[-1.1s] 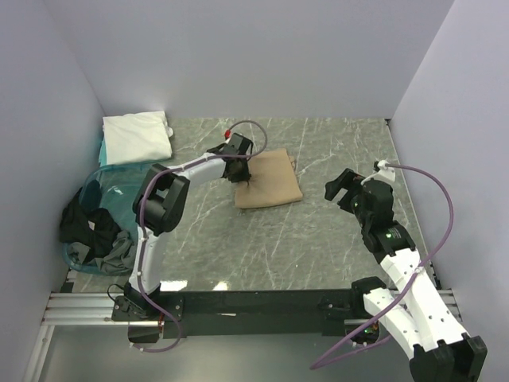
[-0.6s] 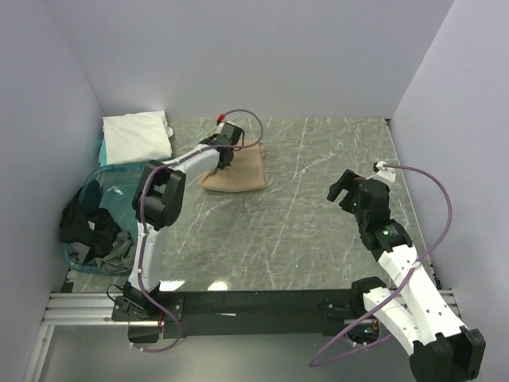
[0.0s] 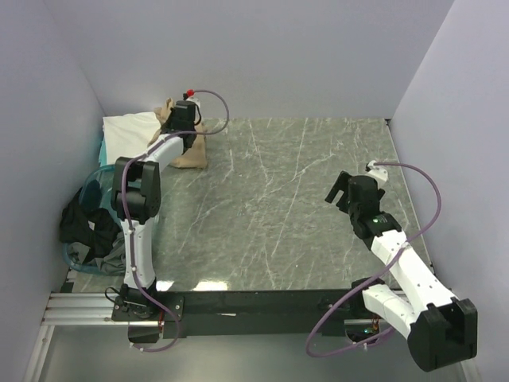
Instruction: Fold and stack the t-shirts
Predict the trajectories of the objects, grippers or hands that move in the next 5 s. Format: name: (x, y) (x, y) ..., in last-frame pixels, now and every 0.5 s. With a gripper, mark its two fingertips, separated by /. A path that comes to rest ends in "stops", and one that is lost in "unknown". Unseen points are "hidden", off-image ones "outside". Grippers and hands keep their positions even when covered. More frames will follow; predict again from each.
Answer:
tan folded t-shirt: (181, 139) (168, 130) (156, 120) (149, 121) (142, 128) (135, 134) stops
robot's left gripper: (164, 128)/(165, 129) (154, 116)/(154, 116) (146, 96)/(146, 97) (138, 104)/(139, 104) (132, 115)/(132, 115) (106, 112)/(132, 117) (123, 104)/(151, 99) (186, 178)/(213, 171) (185, 221)/(211, 212) (185, 214)/(212, 205) unknown

